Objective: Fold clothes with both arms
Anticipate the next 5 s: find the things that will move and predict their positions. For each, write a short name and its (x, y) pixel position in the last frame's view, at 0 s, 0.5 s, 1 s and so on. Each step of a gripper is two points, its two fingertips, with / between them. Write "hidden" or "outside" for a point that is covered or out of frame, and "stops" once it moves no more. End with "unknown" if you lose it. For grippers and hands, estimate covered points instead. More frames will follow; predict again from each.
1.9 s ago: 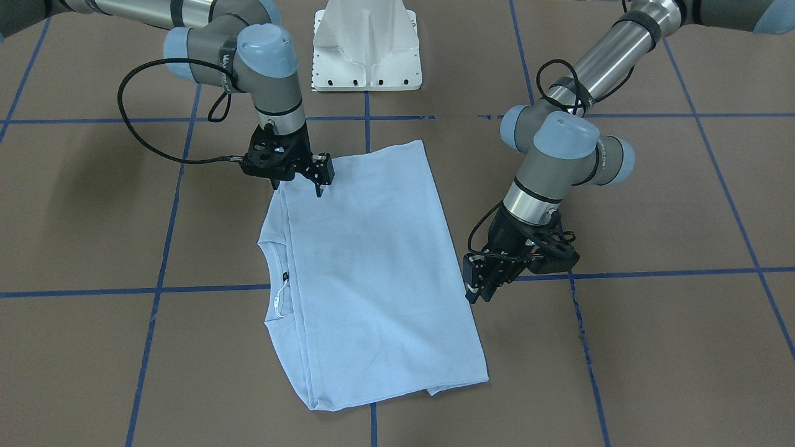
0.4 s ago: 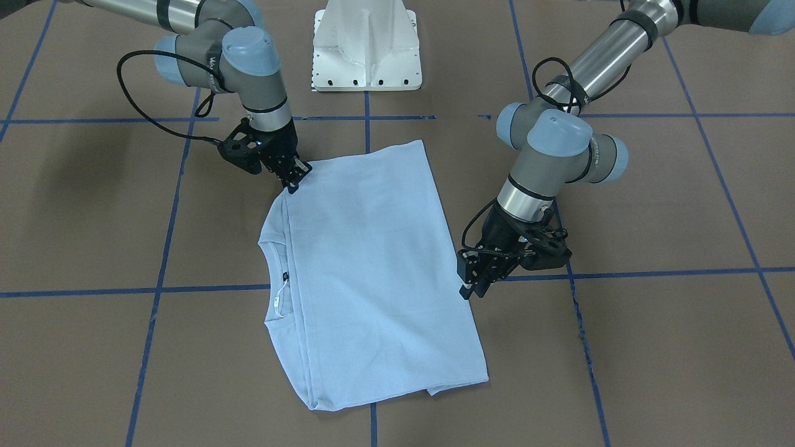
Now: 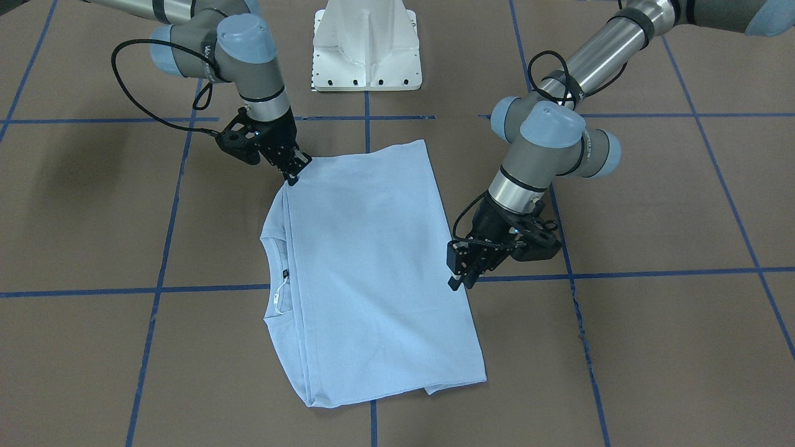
light blue T-shirt: (366, 277) (360, 262) (353, 248) (352, 243) (352, 243) (352, 237) (353, 222) (354, 206) (356, 209) (359, 230) (361, 248)
robot's left gripper: (463, 285)/(449, 287) (420, 207)/(408, 208) (430, 163)/(418, 166) (423, 134)/(411, 137) (424, 126)/(412, 131) (425, 126)/(414, 130) (417, 125)/(417, 126) (403, 78)/(403, 78) (405, 74)/(404, 74) (432, 144)/(431, 144) (460, 260)/(459, 261)
robot's right gripper: (293, 183)/(292, 182) (292, 149)/(291, 148) (292, 141)/(291, 141) (292, 141)/(291, 141) (293, 141)/(292, 140) (292, 141)/(291, 141) (292, 141)/(291, 140) (291, 127)/(290, 127) (284, 127)/(283, 126) (289, 191)/(288, 190) (304, 277)/(302, 275)

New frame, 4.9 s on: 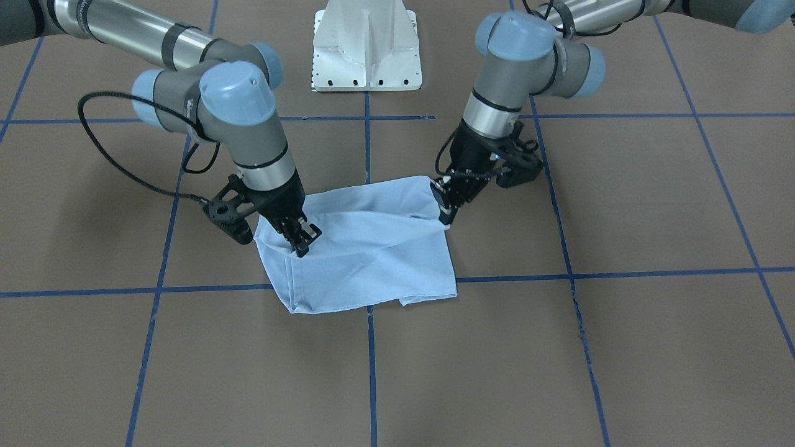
light blue T-shirt: (361, 246) (361, 254) (360, 262) stops
robot's left gripper: (446, 226)/(445, 226) (509, 322)/(485, 329) (520, 288)/(482, 292) (628, 263)/(583, 254) outside outside outside outside outside outside outside
robot's right gripper: (303, 254)/(301, 253) (298, 332)/(282, 323) (287, 329)/(246, 310) (129, 329)/(81, 321) outside outside outside outside outside stops

